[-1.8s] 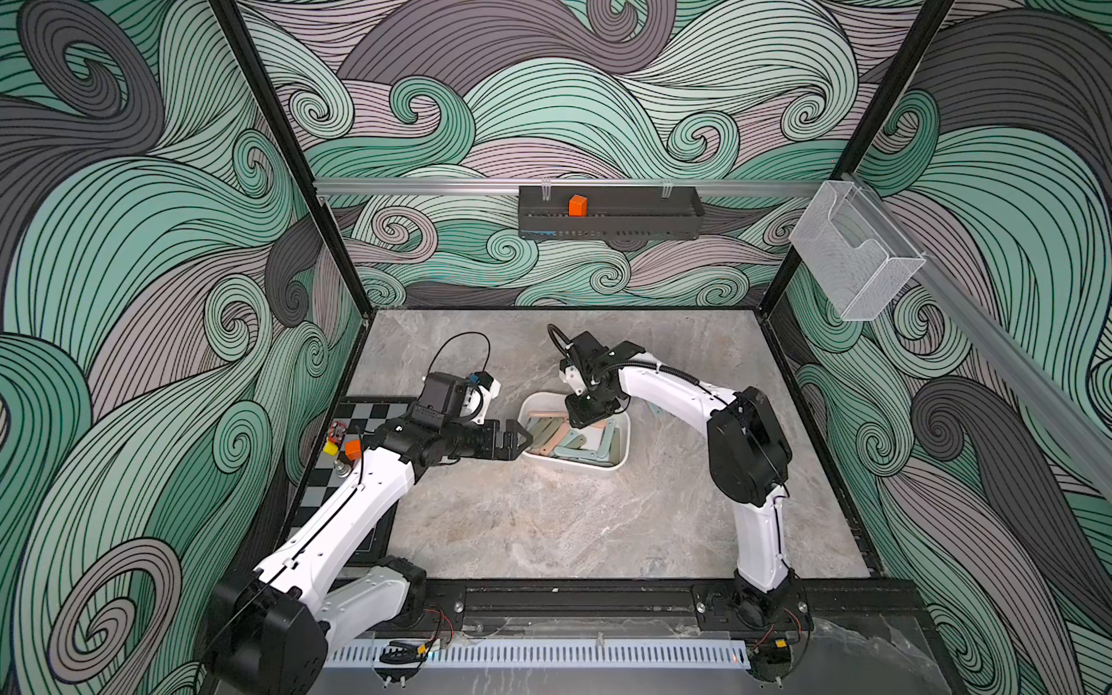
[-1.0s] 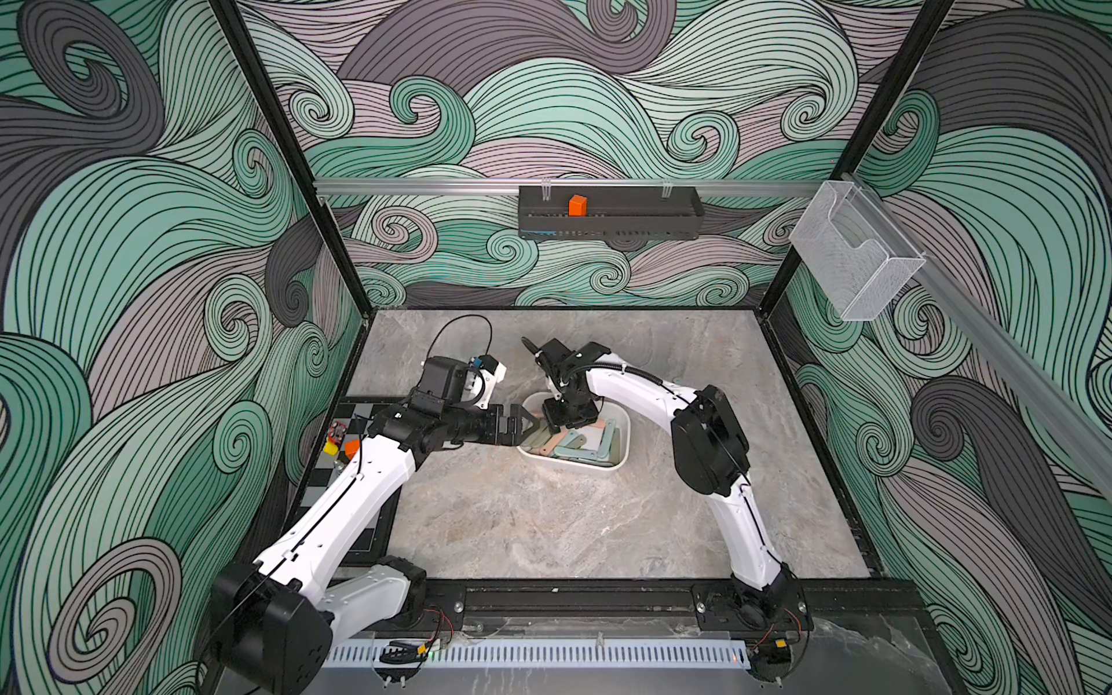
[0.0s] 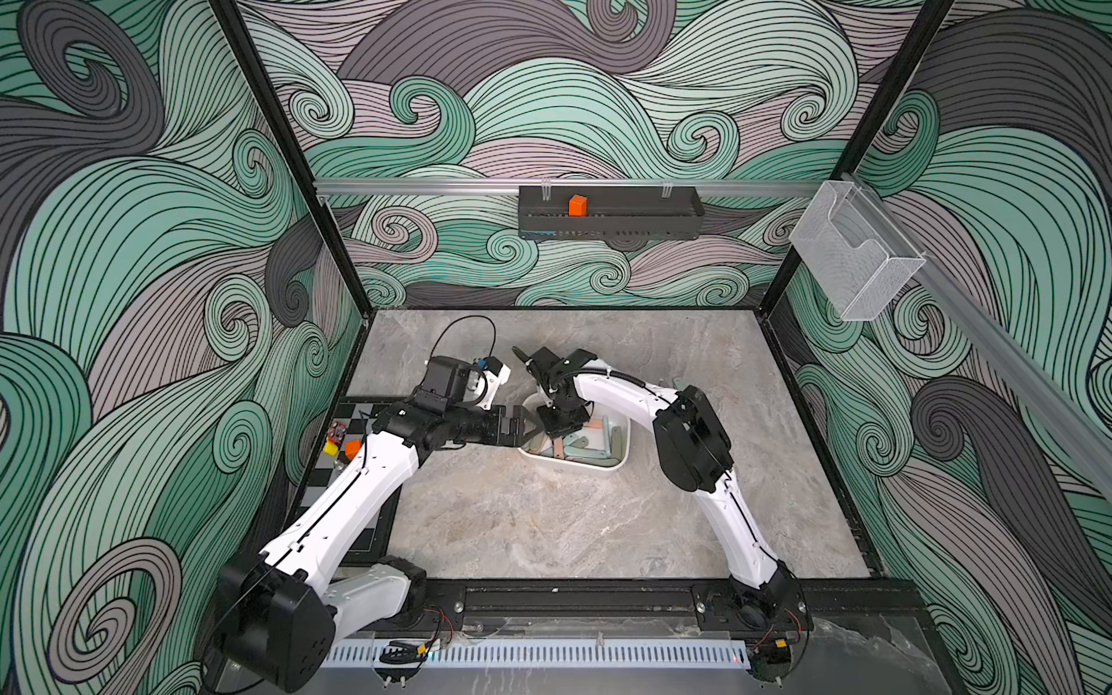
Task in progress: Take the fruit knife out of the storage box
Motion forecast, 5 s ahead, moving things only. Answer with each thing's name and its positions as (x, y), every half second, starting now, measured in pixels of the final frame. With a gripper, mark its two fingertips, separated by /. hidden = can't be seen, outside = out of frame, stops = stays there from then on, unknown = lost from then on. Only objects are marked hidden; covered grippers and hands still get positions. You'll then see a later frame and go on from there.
pink fruit knife: (558, 445) (566, 441) (585, 423) (604, 404) (622, 386) (632, 391) (636, 398) (634, 399) (634, 400) (634, 400) hidden
robot's left gripper: (507, 426)/(541, 427) (507, 425)/(541, 427) (508, 422)/(542, 423) (513, 408)/(547, 408) (535, 395)/(568, 395) (546, 395)/(579, 394) (545, 395)/(579, 395) (543, 396)/(577, 397) (516, 383)/(553, 386) (495, 397)/(533, 400) (490, 400)/(528, 403)
robot's right gripper: (552, 438)/(564, 434) (557, 433)/(565, 430) (558, 422)/(566, 419) (565, 409)/(573, 406) (614, 374)/(622, 372) (623, 382)/(631, 380) (630, 391)/(638, 389) (629, 387)/(651, 384) (589, 388)/(625, 377) (557, 433)/(587, 414) (558, 444)/(585, 420)

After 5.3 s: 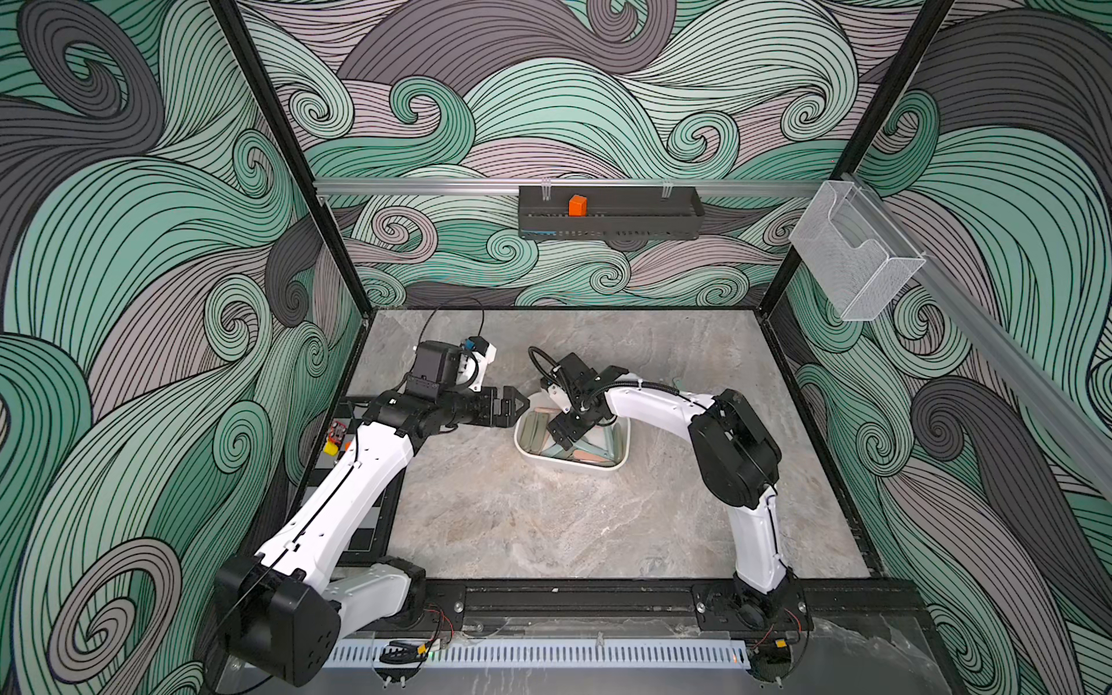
robot's right gripper: (557, 440)/(584, 416) (555, 439)/(581, 415) (555, 436)/(578, 416) (553, 432)/(577, 411) (557, 434)/(581, 412) (560, 438)/(584, 418) (562, 437)/(581, 421) (566, 433)/(577, 424) (569, 430)/(575, 425) (569, 423)/(575, 418) (565, 412)/(572, 406)

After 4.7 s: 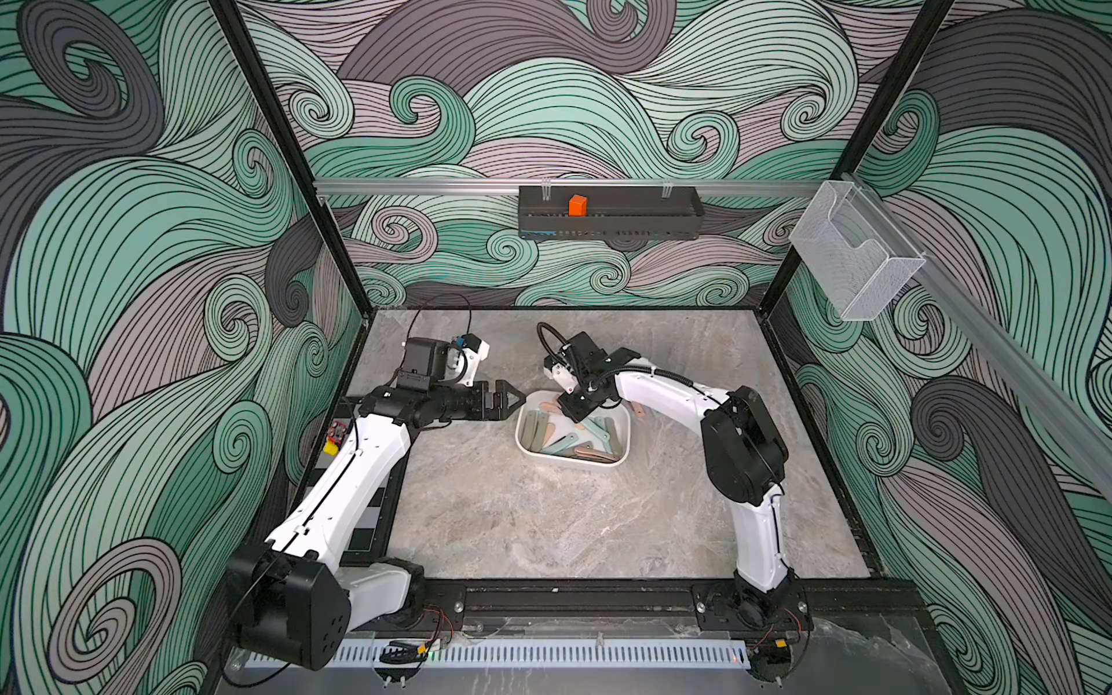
robot's right gripper: (566, 413)/(572, 408) (566, 411)/(569, 408) (565, 412)/(572, 407) (579, 427)/(595, 416) (581, 438)/(595, 430) (582, 432)/(591, 427) (583, 427)/(590, 423) (580, 431)/(591, 424) (578, 433)/(591, 426) (581, 431)/(590, 426) (582, 420)/(590, 415)

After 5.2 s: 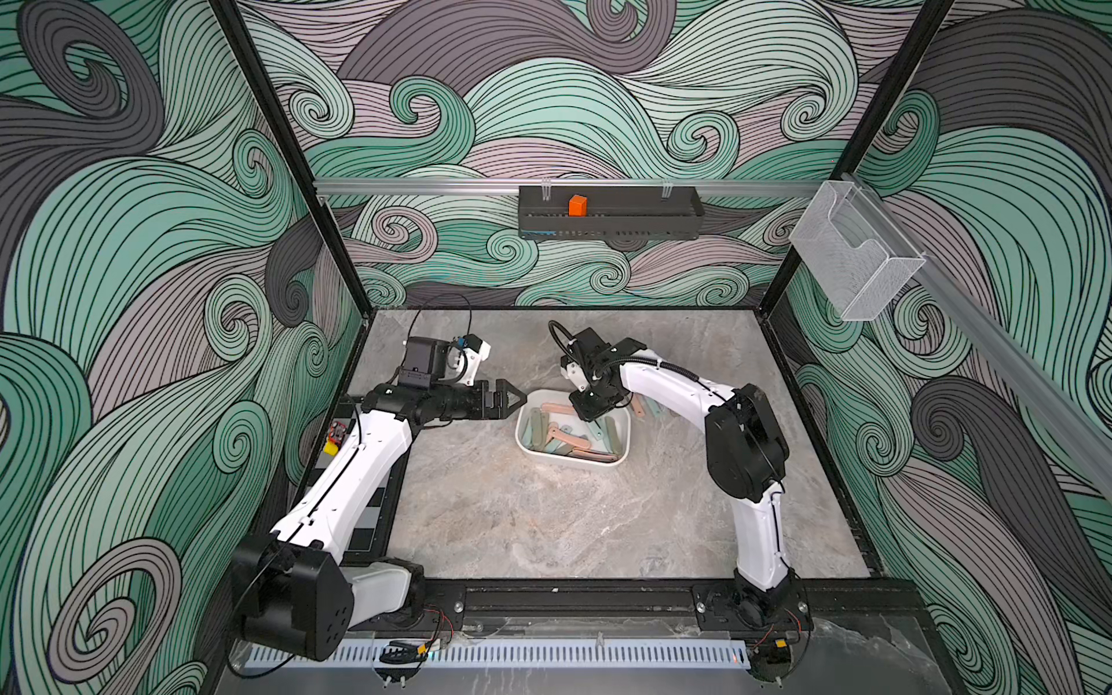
mint green fruit knife: (592, 429) (613, 398) (612, 390) (610, 382) (608, 381) hidden hidden hidden hidden hidden hidden
robot's left gripper: (492, 402)/(524, 399) (494, 403)/(526, 400) (501, 394)/(532, 390) (511, 379)/(542, 375) (505, 378)/(538, 375) (484, 374)/(522, 371) (483, 379)/(521, 376) (494, 388)/(530, 388) stops
robot's right gripper: (581, 417)/(590, 412) (602, 390)/(612, 385) (628, 367)/(638, 364) (626, 359)/(637, 357) (597, 373)/(627, 363) (592, 393)/(630, 383) (590, 435)/(625, 419) (578, 431)/(608, 416) (587, 438)/(608, 430) stops

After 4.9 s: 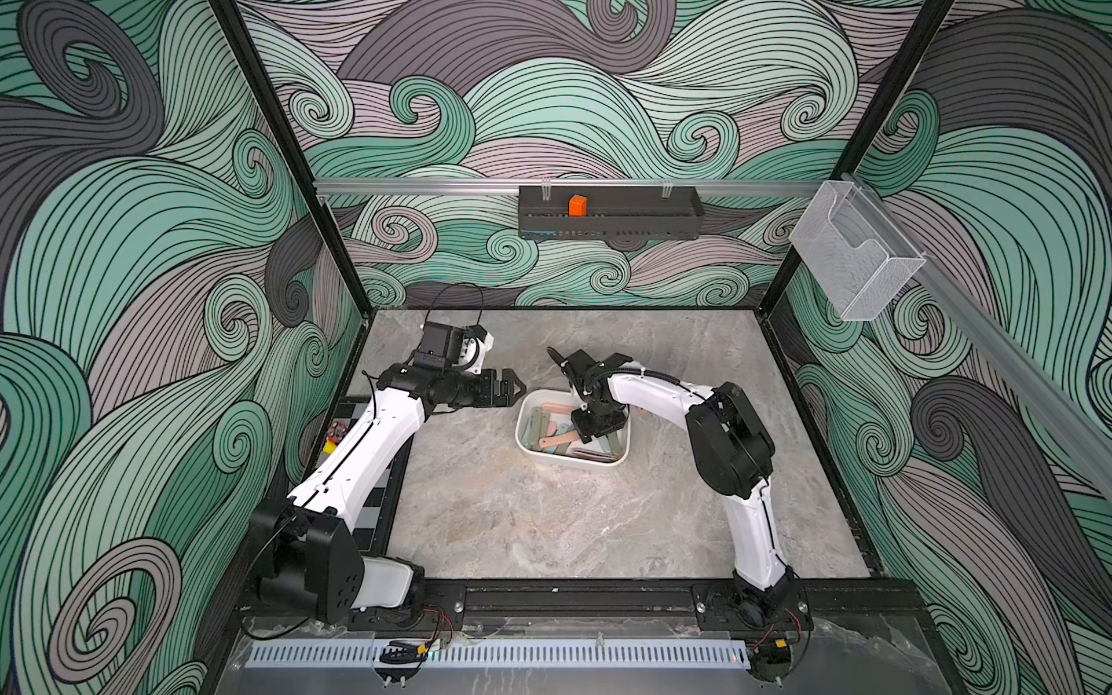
mint green fruit knife: (601, 434) (599, 434) (599, 434) (622, 419) (652, 413) (659, 431) (653, 439) stops
pink fruit knife: (559, 440) (561, 438) (561, 438) (561, 438) (561, 438) (561, 438) (561, 438) (562, 439) (563, 440) (565, 441) (582, 444)
robot's left gripper: (488, 393)/(525, 391) (488, 393)/(525, 391) (488, 393)/(525, 391) (489, 394)/(526, 392) (519, 393)/(555, 393) (541, 404)/(578, 406) (538, 403)/(576, 405) (507, 378)/(549, 387) (479, 395)/(522, 400) stops
robot's right gripper: (584, 441)/(605, 433) (586, 435)/(595, 430) (589, 431)/(595, 428) (591, 416)/(595, 413) (650, 399)/(655, 398) (658, 431)/(664, 430) (650, 427)/(672, 424) (608, 426)/(634, 418) (569, 434)/(594, 423) (565, 434)/(579, 428) (570, 425)/(573, 423)

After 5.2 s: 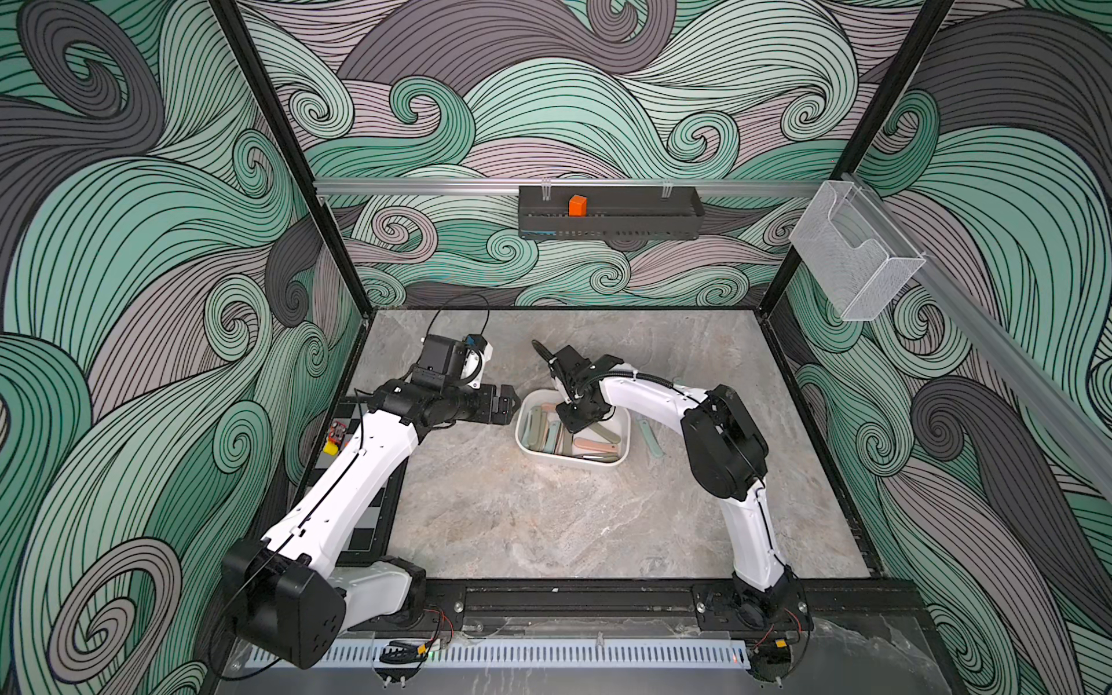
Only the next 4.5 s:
olive green fruit knife: (605, 433) (605, 434) (603, 434) (601, 434) (599, 422) (615, 412) (661, 423) (668, 432) stops
robot's left gripper: (476, 400)/(518, 403) (477, 401)/(518, 404) (476, 400)/(517, 403) (477, 399)/(518, 402) (482, 401)/(522, 404) (500, 397)/(538, 396) (550, 398)/(588, 401) (576, 415)/(615, 420) (569, 405)/(609, 412) (501, 372)/(542, 375)
robot's right gripper: (571, 426)/(583, 419) (583, 431)/(607, 418) (590, 429)/(600, 424) (591, 427)/(598, 424) (589, 413)/(596, 409) (599, 404)/(607, 401) (654, 412)/(663, 410) (661, 433)/(670, 432) (651, 428)/(679, 426) (602, 412)/(641, 404)

